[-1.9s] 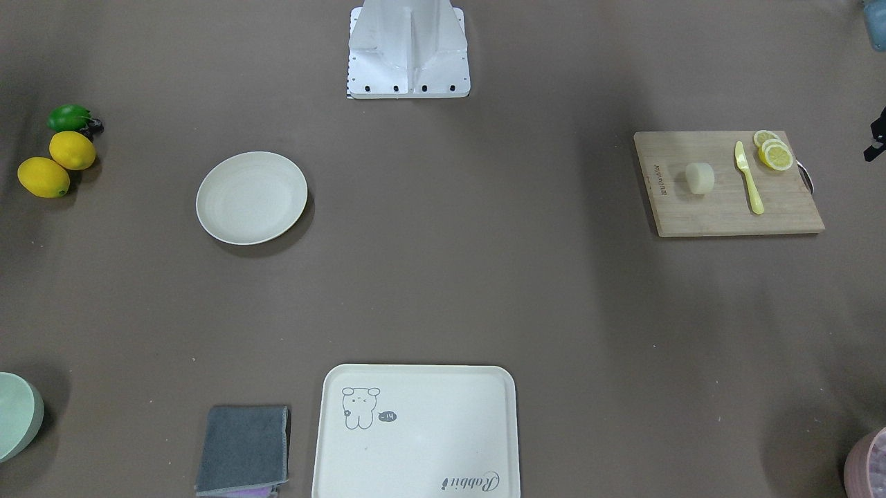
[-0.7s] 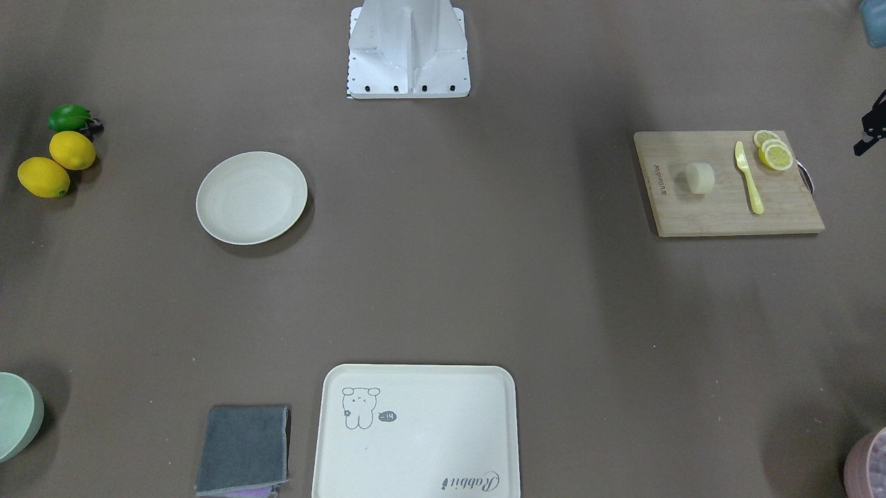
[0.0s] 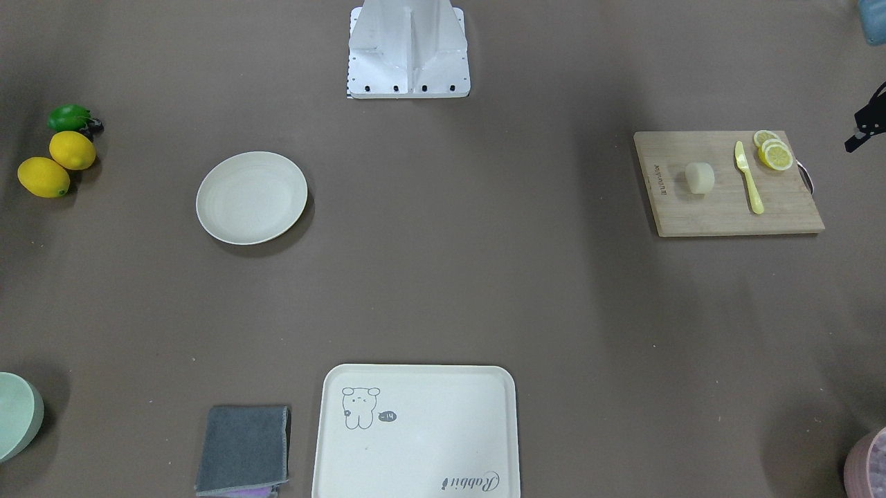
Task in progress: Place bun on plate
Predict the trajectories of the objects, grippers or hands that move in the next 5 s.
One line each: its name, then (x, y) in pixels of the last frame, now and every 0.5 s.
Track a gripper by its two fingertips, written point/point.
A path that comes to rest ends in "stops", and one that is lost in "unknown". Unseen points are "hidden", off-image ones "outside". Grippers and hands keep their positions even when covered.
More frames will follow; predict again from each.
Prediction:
round white plate: (252, 198) (252, 198) (252, 198) (252, 198) (252, 198) (252, 198) (252, 198) (267, 201) (289, 205) (317, 207) (367, 200)
robot's left gripper: outside/(851, 149) outside/(844, 144) (882, 169)/(834, 149) (863, 180)/(814, 160) (862, 183)/(813, 162) (861, 187)/(812, 166) (863, 195)/(815, 176) (864, 196)/(816, 177) (866, 194)/(818, 178) (865, 192)/(817, 177) (853, 191)/(806, 175)
robot's right gripper: outside outside outside outside (39, 208)/outside (155, 212)/(113, 220) (220, 209)/(188, 216) (220, 212)/(209, 214) (220, 211)/(218, 212) (283, 207)/(282, 208) (372, 192)/(370, 192)

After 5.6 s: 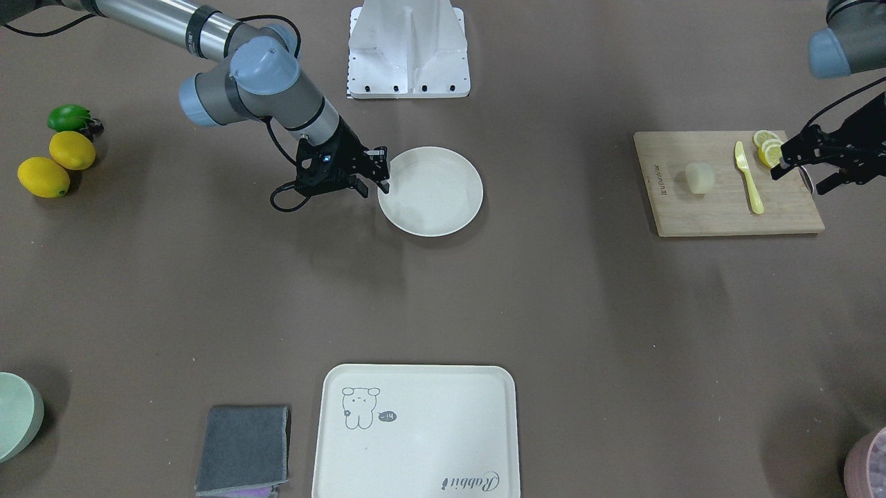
pale steamed bun: (699, 177) (699, 177) (699, 177) (697, 177) (694, 177) (596, 180) (485, 184) (457, 188) (435, 192) stops
robot's left gripper: (818, 190)/(775, 176) (772, 185)/(731, 179) (739, 178)/(699, 174) (718, 181)/(679, 176) (698, 181)/(684, 180) (618, 185)/(612, 183) (485, 186)/(481, 186) (440, 190)/(433, 189) (440, 193)/(429, 192) (440, 190)/(424, 188) (446, 189)/(416, 186)
robot's right gripper: (391, 190)/(373, 195) (383, 180)/(342, 188) (375, 184)/(333, 192) (371, 186)/(329, 193) (368, 187)/(326, 194) (276, 213)/(233, 220) (147, 225)/(100, 234) (106, 221)/(59, 231) (102, 219)/(55, 229) stops

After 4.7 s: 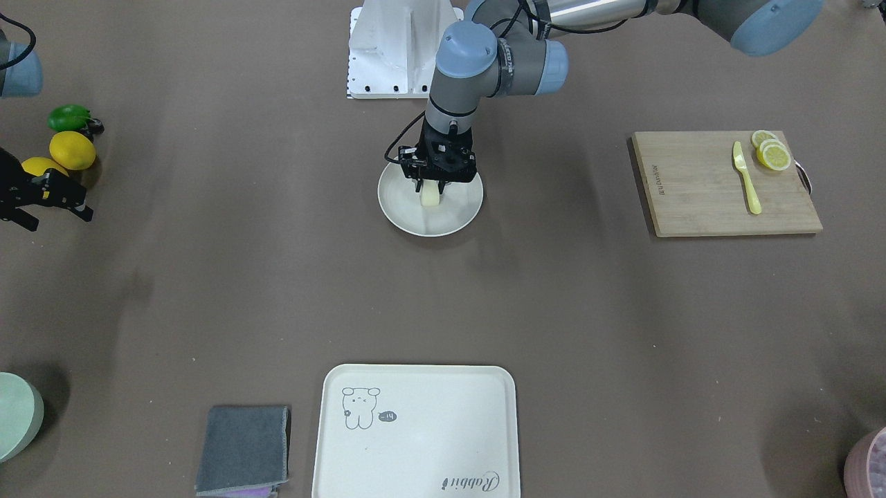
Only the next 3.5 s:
robot's left gripper: (441, 189)/(422, 188) (450, 192)/(415, 188) (538, 218)/(490, 212) (730, 221)/(679, 211) (859, 204)/(804, 192) (867, 205)/(812, 192) (875, 204)/(818, 191) outside/(842, 190)
robot's right gripper: (98, 216)/(52, 225) (96, 215)/(49, 224) (70, 218)/(21, 228) (5, 220)/outside outside outside outside outside

